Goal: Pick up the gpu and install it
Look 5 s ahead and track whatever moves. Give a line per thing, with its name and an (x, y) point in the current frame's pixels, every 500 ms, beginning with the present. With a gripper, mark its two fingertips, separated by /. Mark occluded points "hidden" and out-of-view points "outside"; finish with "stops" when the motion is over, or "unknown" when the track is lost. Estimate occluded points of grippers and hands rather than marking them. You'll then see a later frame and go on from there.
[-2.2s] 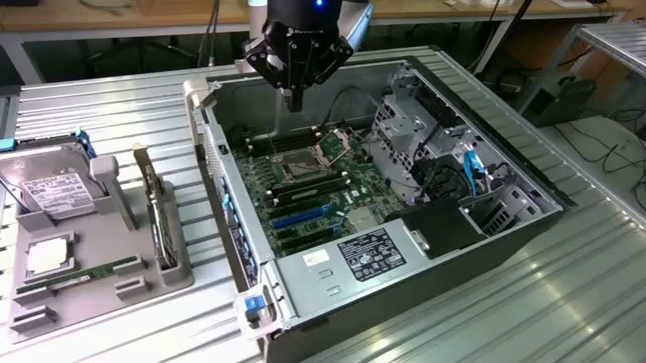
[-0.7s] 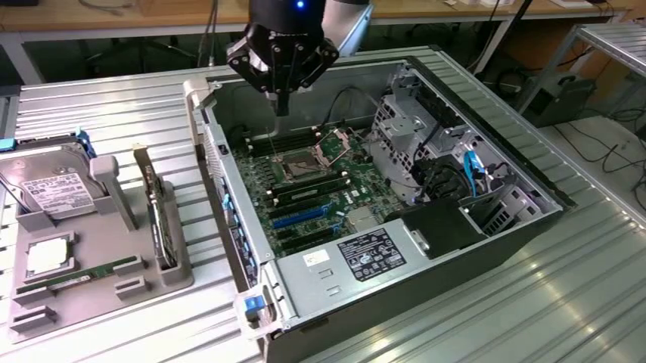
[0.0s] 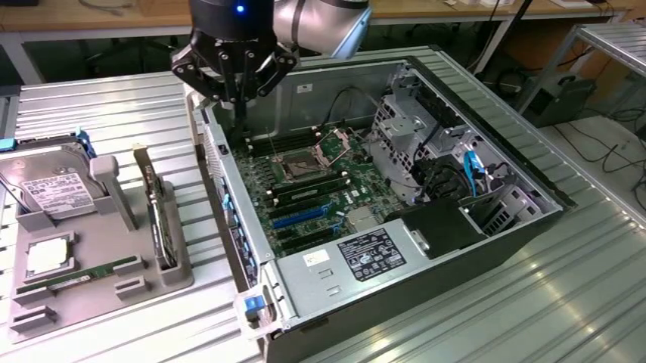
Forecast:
gripper: (241, 122)/(241, 122) (223, 127)/(222, 127) (202, 137)/(202, 137) (184, 147)/(184, 147) (165, 157)/(164, 157) (152, 164)/(151, 164) (152, 164)/(151, 164) (152, 164)/(151, 164) (151, 165)/(151, 165) (146, 168)/(144, 169) (154, 174)/(130, 178)

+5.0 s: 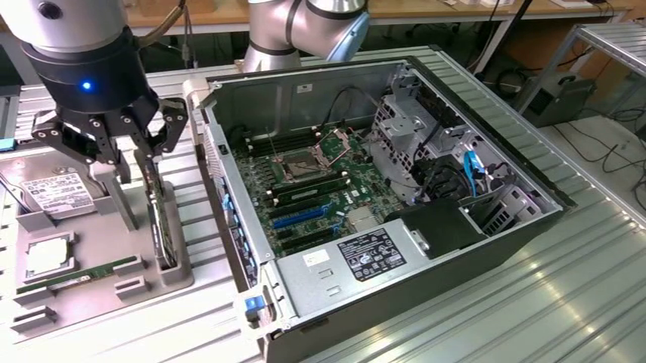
gripper: (154, 174)/(130, 178) (155, 180)/(132, 184) (157, 186)/(133, 190) (157, 191)/(134, 195) (158, 196)/(135, 200) (159, 200)/(137, 205) (161, 205)/(139, 209) (162, 209)/(141, 213) (164, 214)/(143, 219) (166, 218)/(145, 223) (167, 221)/(147, 225)

